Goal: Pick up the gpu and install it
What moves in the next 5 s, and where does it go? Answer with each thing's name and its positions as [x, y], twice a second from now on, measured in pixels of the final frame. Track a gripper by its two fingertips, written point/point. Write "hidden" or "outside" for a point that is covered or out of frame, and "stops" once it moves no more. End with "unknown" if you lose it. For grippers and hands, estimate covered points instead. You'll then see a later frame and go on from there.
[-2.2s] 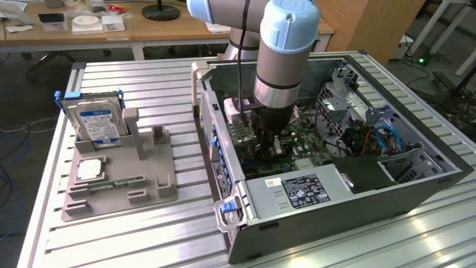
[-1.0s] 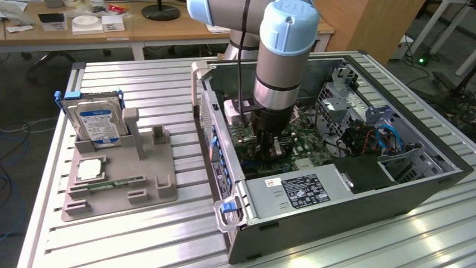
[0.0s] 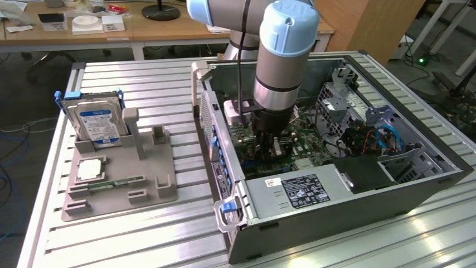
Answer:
gripper: [260, 155]/[262, 161] [260, 153]/[263, 161] [261, 150]/[264, 159] [262, 148]/[265, 156] [262, 145]/[266, 154] [263, 142]/[267, 151] [265, 139]/[268, 147] [265, 139]/[268, 146] [267, 142]/[267, 143] stops

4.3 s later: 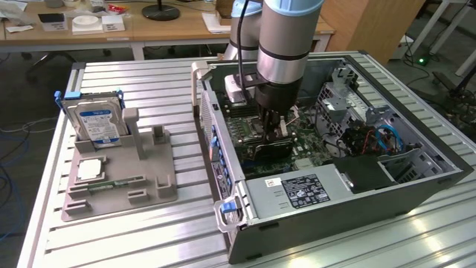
gripper: [267, 142]/[267, 143] [267, 142]/[267, 143] [267, 142]/[267, 143] [266, 142]/[266, 143] [261, 143]/[262, 143] [259, 144]/[260, 144] [257, 142]/[257, 142] [256, 141]/[256, 141] [252, 141]/[252, 141] [248, 140]/[248, 141] [245, 140]/[245, 140]

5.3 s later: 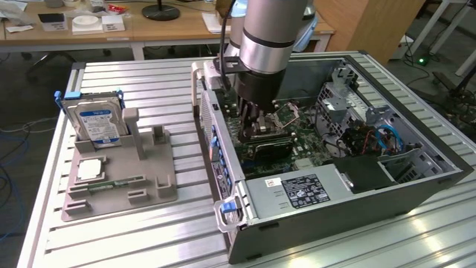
gripper: [243, 140]/[243, 140] [241, 137]/[241, 138] [239, 137]/[239, 137] [236, 136]/[236, 136] [230, 136]/[231, 137] stops

